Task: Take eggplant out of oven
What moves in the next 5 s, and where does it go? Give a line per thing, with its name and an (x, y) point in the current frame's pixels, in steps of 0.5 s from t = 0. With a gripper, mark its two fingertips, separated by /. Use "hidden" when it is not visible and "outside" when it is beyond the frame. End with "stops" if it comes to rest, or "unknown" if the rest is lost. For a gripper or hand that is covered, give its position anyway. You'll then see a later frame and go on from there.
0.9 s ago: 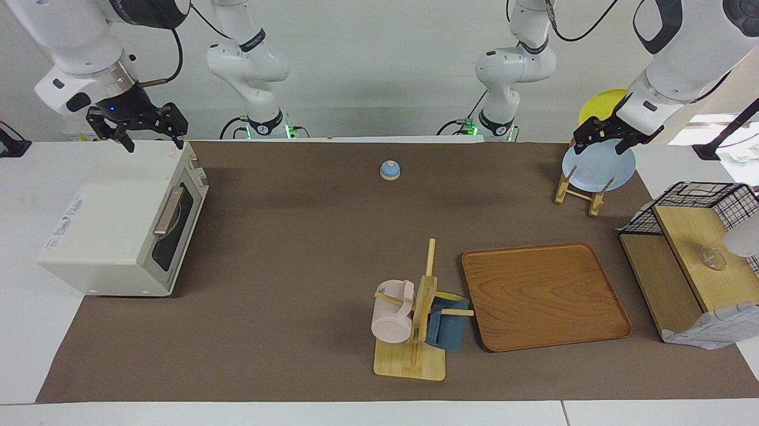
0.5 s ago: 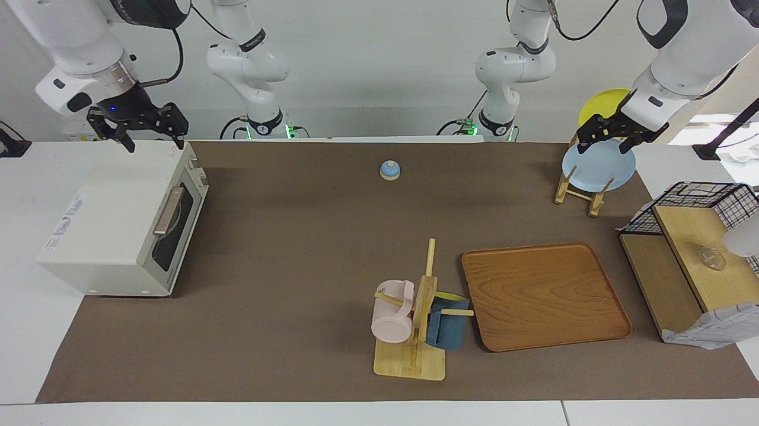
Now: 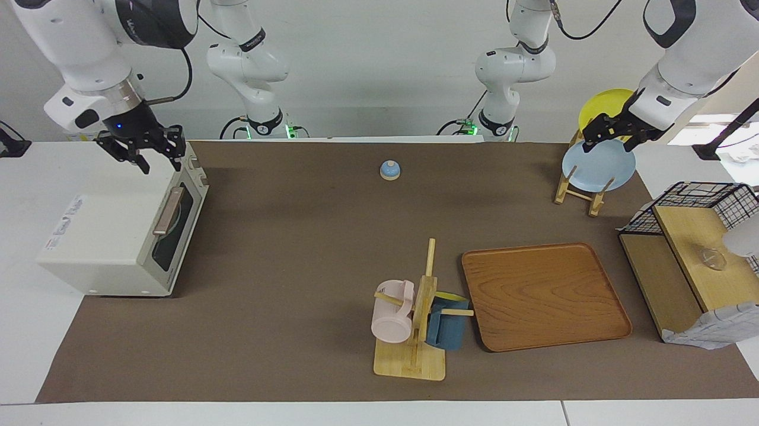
toaster oven door: (178, 221) (178, 221) (180, 227) (202, 235) (213, 243) stops
green plate: hidden hidden (168, 224) (168, 224) (168, 224) (181, 225) (179, 223) (177, 221) (177, 221) (198, 230) (313, 227)
dark purple eggplant: hidden hidden hidden hidden hidden (192, 221) (190, 220) (188, 219) (187, 219) (202, 227) (307, 224)
robot's right gripper: (147, 171)/(178, 168) (165, 207)/(165, 207) (178, 213)/(178, 213) (233, 239)/(234, 239) (253, 254)/(257, 254) (217, 225)/(242, 229) (214, 227)/(233, 229) (209, 225)/(229, 227) (202, 221)/(220, 222) (229, 224)/(230, 224) (344, 224)/(345, 225)

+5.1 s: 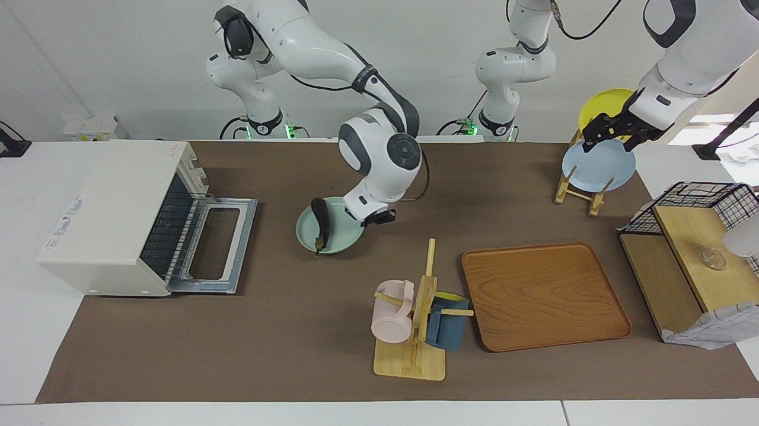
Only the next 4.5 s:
toaster oven door: (215, 245) (215, 245) (215, 245) (215, 245) (214, 243) (188, 231) (178, 221) stops
green plate: (330, 226) (375, 239) stops
dark purple eggplant: (321, 224) (369, 237) (383, 240) (383, 240) (383, 240) (385, 239) (446, 247) (522, 275) (533, 287) (533, 286)
robot's left gripper: (588, 149)/(626, 147) (584, 141)/(622, 140) (505, 177)/(540, 174) (390, 222)/(419, 218) (373, 238)/(400, 233) (373, 238)/(385, 235) (430, 240)/(442, 236) (518, 266)/(531, 265) (523, 284)/(540, 282) (567, 216)/(601, 212)
robot's right gripper: (358, 225)/(359, 225) (406, 238)/(411, 238) (337, 237)/(348, 239) (266, 246)/(268, 246) (249, 246)/(251, 246) (210, 218)/(212, 217) (169, 174)/(188, 172) (139, 131)/(185, 129) (132, 138)/(177, 137) (135, 137)/(180, 136)

